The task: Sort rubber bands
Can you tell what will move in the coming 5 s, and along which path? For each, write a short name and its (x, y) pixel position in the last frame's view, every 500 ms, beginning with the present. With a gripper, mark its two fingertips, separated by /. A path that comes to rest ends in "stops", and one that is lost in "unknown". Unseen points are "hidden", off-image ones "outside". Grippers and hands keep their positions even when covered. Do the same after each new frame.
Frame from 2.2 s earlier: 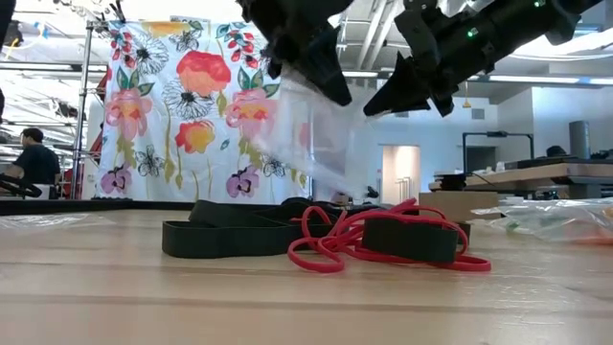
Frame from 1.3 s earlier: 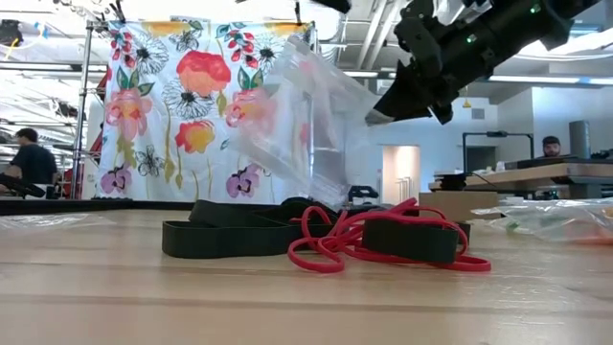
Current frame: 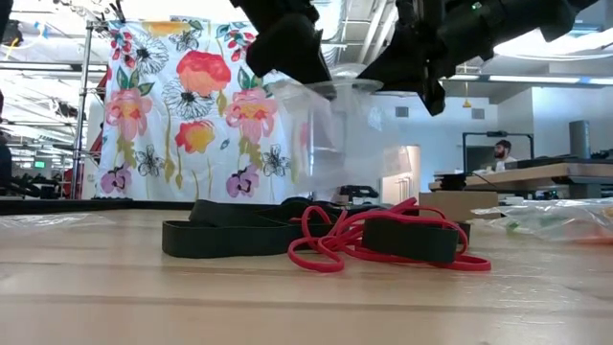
clear plastic zip bag: (345, 134) (353, 133) (359, 133) (365, 135) (346, 136) (335, 140) (360, 146) (365, 146) (371, 147) stops
robot's left gripper: (333, 96)/(333, 96) (342, 103)/(342, 103) (351, 102)/(347, 111) (338, 114)/(336, 119) (347, 90)/(343, 100) (302, 72)/(291, 79) (239, 55)/(230, 55) (245, 185)/(238, 194) (264, 183)/(269, 191) (266, 216)/(270, 230) (269, 231)/(269, 232)
robot's right gripper: (354, 86)/(354, 86) (351, 79)/(351, 79) (351, 76)/(351, 76) (352, 79)/(352, 79) (353, 82)/(353, 82) (369, 120)/(369, 120) (404, 130)/(404, 130) (408, 116)/(408, 116) (414, 121)/(414, 121) stops

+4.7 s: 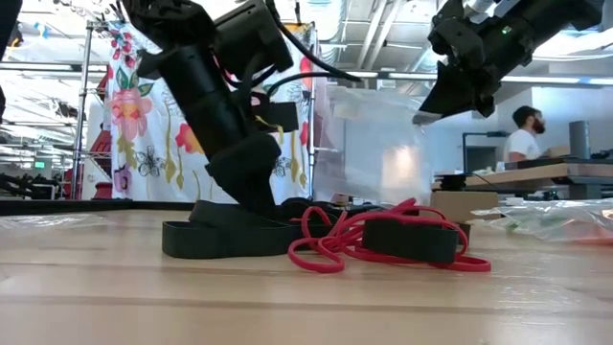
thin red rubber band: hidden (279, 200) (284, 175) (289, 150) (299, 136) (312, 131) (316, 139) (317, 151) hidden hidden hidden
robot's left gripper: (264, 227)/(269, 236) (282, 190)/(282, 190) (312, 56)/(312, 56) (295, 71)/(295, 71) (289, 67)/(290, 66) (291, 73)/(293, 70) (290, 75)/(294, 69) (296, 107)/(300, 105) (269, 79)/(270, 78) (238, 65)/(238, 63) (286, 153)/(294, 144)

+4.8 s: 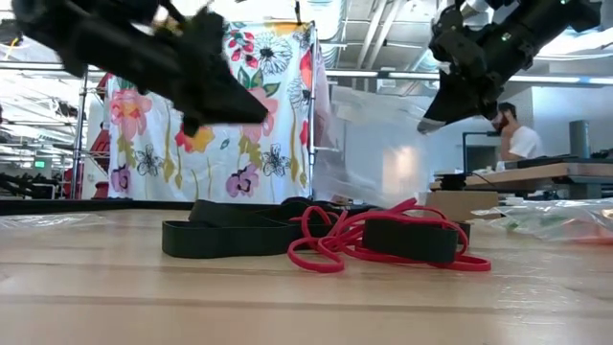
clear plastic zip bag: (372, 149) (374, 149) (376, 149) (376, 149) (375, 150) (362, 150) (348, 144) (338, 139) (340, 143) stops
thin red rubber band: hidden hidden hidden hidden hidden (343, 69) (352, 63) (360, 56) (358, 53) (362, 60) (368, 72)
robot's left gripper: (264, 121)/(266, 116) (318, 173)/(326, 171) (317, 197)/(323, 202) (304, 231)/(311, 234) (295, 199)/(295, 200) outside (342, 10)/(342, 10) (344, 3)/(344, 3) (344, 2)/(344, 2) (346, 3)/(346, 3) (355, 16)/(355, 16)
robot's right gripper: (419, 129)/(419, 129) (425, 133)/(425, 133) (427, 129)/(427, 129) (427, 128)/(427, 128) (427, 131)/(427, 131) (412, 133)/(412, 133) (390, 122)/(390, 122) (390, 123)/(390, 123) (393, 128)/(393, 128) (396, 131)/(396, 131) (390, 125)/(390, 125)

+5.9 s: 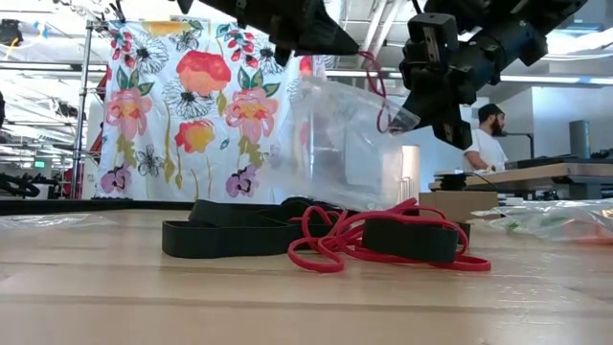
clear plastic zip bag: (338, 145) (338, 144) (338, 144) (339, 145) (341, 145) (349, 149) (358, 155) (360, 156) (360, 154) (359, 151) (345, 139)
thin red rubber band: (379, 93) (374, 100) (367, 127) (364, 169) (361, 164) (366, 166) (379, 175) (382, 177) (381, 176) (377, 172) (367, 160)
thin red rubber band: hidden hidden hidden hidden hidden hidden hidden hidden hidden (423, 67) (380, 64)
robot's left gripper: (357, 50)/(357, 50) (353, 55)/(353, 55) (355, 57)/(355, 57) (352, 55)/(358, 43) (281, 86)/(284, 76) (304, 188)/(309, 188) (323, 191)/(327, 191) (323, 219)/(327, 221) (342, 203)/(342, 203) (389, 36)/(389, 36) (379, 36)/(379, 36)
robot's right gripper: (391, 130)/(391, 130) (390, 129)/(390, 129) (390, 129)/(390, 129) (390, 130)/(390, 130) (391, 135)/(391, 135) (392, 128)/(392, 128) (407, 143)/(407, 143) (409, 141)/(409, 141) (409, 141)/(409, 141) (409, 139)/(409, 139) (397, 119)/(397, 119)

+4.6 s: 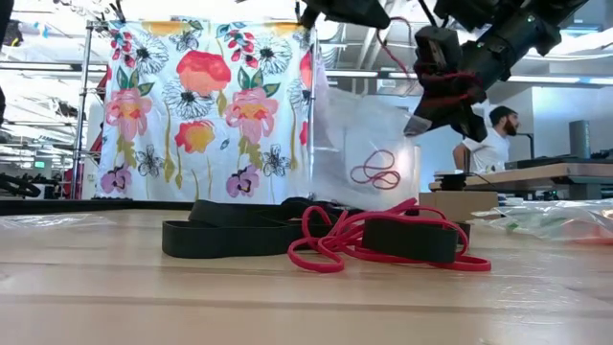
clear plastic zip bag: (359, 150) (342, 136) (350, 142) (352, 144) (352, 144) (352, 144) (352, 145) (351, 148) (360, 158) (359, 157) (356, 153)
thin red rubber band: (376, 172) (365, 157) (371, 164) (372, 166) (372, 167) (372, 167) (371, 167) (373, 171) (383, 182) (380, 181) (375, 176)
thin red rubber band: (423, 67) (370, 63) (386, 56) (393, 51) (394, 54) (389, 73) (375, 96) (362, 139) (361, 171) (356, 173) (351, 169)
robot's left gripper: (388, 25)/(388, 25) (381, 37)/(381, 37) (390, 5)/(390, 5) (391, 9)/(391, 9) (394, 1)/(394, 1) (383, 26)/(383, 26) (359, 57)/(359, 57) (361, 65)/(364, 63) (374, 66)/(379, 61) (324, 99)/(329, 102) (350, 116)/(356, 115)
robot's right gripper: (406, 134)/(406, 134) (397, 119)/(397, 119) (401, 126)/(401, 126) (402, 127)/(402, 127) (402, 127)/(402, 127) (402, 127)/(402, 127) (402, 127)/(402, 127) (400, 129)/(400, 129) stops

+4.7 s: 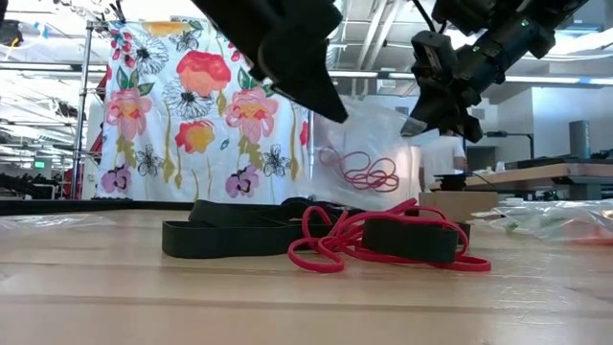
robot's left gripper: (338, 115)/(343, 117) (353, 112)/(359, 112) (346, 122)/(351, 123) (316, 183)/(321, 183) (311, 221)/(316, 224) (324, 207)/(324, 207) (290, 34)/(290, 34) (235, 88)/(236, 88) (220, 150)/(229, 152) (231, 209)/(237, 213) (222, 229)/(223, 230)

